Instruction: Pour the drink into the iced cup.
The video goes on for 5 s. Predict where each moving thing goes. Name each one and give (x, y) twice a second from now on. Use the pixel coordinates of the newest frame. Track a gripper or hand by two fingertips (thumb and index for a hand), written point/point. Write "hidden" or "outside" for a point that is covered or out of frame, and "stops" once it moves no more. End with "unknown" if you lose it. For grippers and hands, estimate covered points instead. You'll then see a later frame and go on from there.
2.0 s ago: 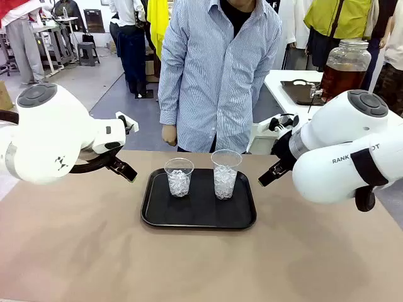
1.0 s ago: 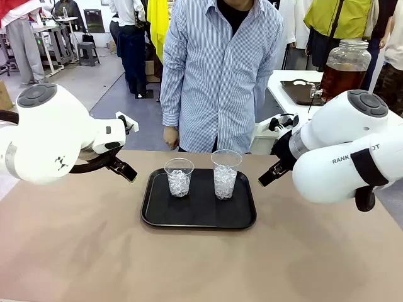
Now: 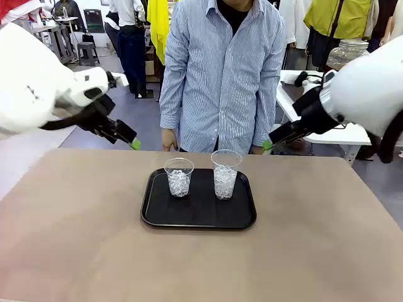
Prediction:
hand on the left: (176, 149)/(168, 152) (172, 150)/(168, 151) (169, 150)/(165, 151) (166, 150)/(162, 151) (169, 150)/(165, 150) (171, 150)/(168, 151) (170, 150)/(166, 151) (176, 150)/(172, 152) (177, 149)/(173, 151) stops
hand on the right: (252, 152)/(256, 155) (251, 153)/(255, 155) (250, 153)/(254, 155) (250, 153)/(254, 156) (249, 154)/(253, 156) (247, 153)/(251, 156) (246, 152)/(250, 154) (248, 151)/(251, 153) (244, 143)/(243, 150) (239, 135)/(234, 147) (237, 131)/(229, 145)
robot's left gripper: (137, 146)/(117, 140) (134, 133)/(115, 139) (132, 135)/(113, 140) (129, 130)/(112, 140) (114, 123)/(108, 144) (121, 126)/(118, 149) (121, 117)/(119, 141) stops
robot's right gripper: (285, 143)/(265, 146) (287, 142)/(270, 134) (288, 144)/(271, 136) (290, 144)/(275, 132) (296, 149)/(289, 126) (289, 154)/(289, 126) (286, 148)/(287, 120) stops

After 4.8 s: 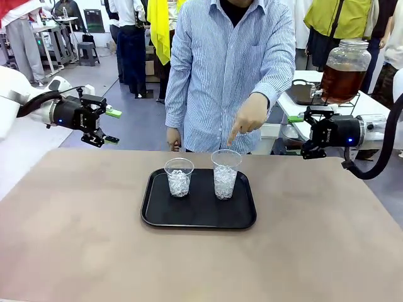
hand on the left: (179, 147)/(174, 150) (178, 148)/(173, 151) (175, 150)/(170, 152) (168, 150)/(163, 153) (161, 151)/(157, 154) (159, 151)/(155, 154) (159, 152)/(154, 155) (158, 151)/(154, 154) (159, 151)/(154, 154) stops
robot's right gripper: (286, 148)/(288, 121) (286, 148)/(288, 121) (286, 147)/(288, 121) (285, 142)/(289, 129) (283, 144)/(288, 135) (282, 142)/(286, 138) (268, 151)/(272, 163) (263, 156)/(269, 170) (263, 156)/(269, 170) (252, 158)/(256, 174) (245, 166)/(249, 181)

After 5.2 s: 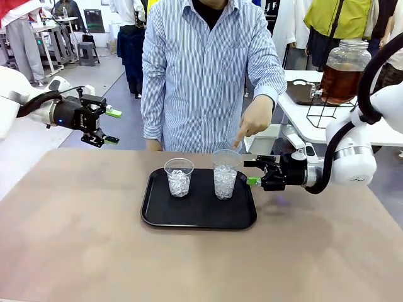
tall clear plastic cup with ice: (225, 175) (225, 175) (225, 175) (225, 175) (225, 175) (225, 175) (225, 169) (229, 144) (230, 138) (230, 131) (230, 131)
hand on the right: (242, 133)/(234, 148) (253, 131)/(257, 136) (240, 146)/(243, 148) (239, 151)/(243, 154) (238, 153)/(242, 156) (238, 153)/(242, 156) (239, 150)/(242, 153) (238, 139)/(243, 142) (233, 125)/(243, 131) (229, 111)/(243, 120) (214, 103)/(239, 105)
robot's right gripper: (243, 165)/(247, 180) (236, 166)/(238, 181) (232, 168)/(234, 183) (226, 167)/(228, 182) (217, 169)/(219, 185) (215, 171)/(217, 183) (215, 169)/(216, 178) (218, 138)/(221, 145) (219, 128)/(222, 136) stops

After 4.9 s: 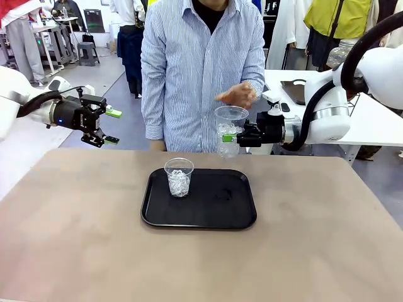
tall clear plastic cup with ice: (230, 131) (230, 131) (230, 131) (230, 131) (230, 131) (231, 131) (227, 128) (227, 127) (229, 128) (228, 129) (235, 122)
hand on the left: (166, 152)/(161, 155) (165, 150)/(161, 152) (171, 146)/(167, 149) (176, 142)/(174, 146) (177, 142)/(175, 146) (173, 144)/(171, 148) (171, 145)/(169, 149) (170, 145)/(168, 150) (170, 146)/(167, 151) (170, 147)/(167, 151) (186, 148)/(183, 152)
hand on the right: (215, 99)/(237, 99) (212, 115)/(247, 123) (212, 116)/(246, 124) (212, 116)/(245, 126) (212, 117)/(244, 126) (213, 117)/(245, 126) (208, 114)/(240, 122) (209, 113)/(241, 120) (212, 114)/(242, 120) (211, 115)/(242, 121) (221, 107)/(248, 117)
robot's right gripper: (219, 130)/(222, 137) (219, 130)/(222, 137) (219, 130)/(222, 137) (219, 130)/(222, 137) (219, 130)/(222, 137) (219, 130)/(223, 138) (232, 130)/(237, 140) (251, 138)/(257, 148) (269, 150)/(276, 164) stops

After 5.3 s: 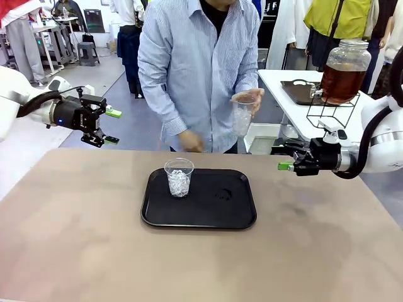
tall clear plastic cup with ice: (242, 115) (265, 109) (288, 103) (294, 108) (298, 107) (301, 107) stops
hand on the left: (202, 148)/(200, 152) (246, 130)/(244, 133) (290, 111)/(288, 115) (319, 79)/(322, 71) (318, 81)/(322, 74) (317, 83)/(322, 78) (319, 85)/(324, 80) (322, 85)/(326, 81) stops
hand on the right: (231, 100)/(254, 111) (257, 99)/(275, 102) (283, 98)/(295, 92) (294, 103)/(306, 96) (296, 103)/(308, 96) (298, 103)/(310, 95) stops

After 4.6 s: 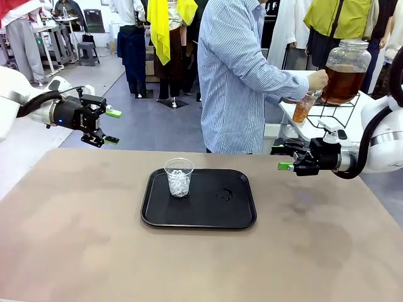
tall clear plastic cup with ice: (303, 106) (303, 106) (303, 106) (302, 106) (295, 106) (283, 99) (294, 84) (307, 77) stops
hand on the left: (322, 85)/(327, 81) (322, 85)/(327, 81) (316, 86)/(321, 82) (313, 86)/(317, 83) (314, 89)/(318, 87) (287, 120)/(287, 125) (256, 143)/(253, 149) (235, 154)/(229, 159) (233, 152)/(227, 157) (224, 151)/(219, 156) (214, 151)/(209, 155)
hand on the right: (301, 104)/(312, 95) (301, 104)/(312, 95) (301, 103)/(311, 95) (299, 102)/(310, 95) (293, 101)/(304, 97) (280, 95)/(290, 90) (295, 81)/(301, 77) (310, 76)/(314, 71) (311, 79)/(314, 72) outside outside

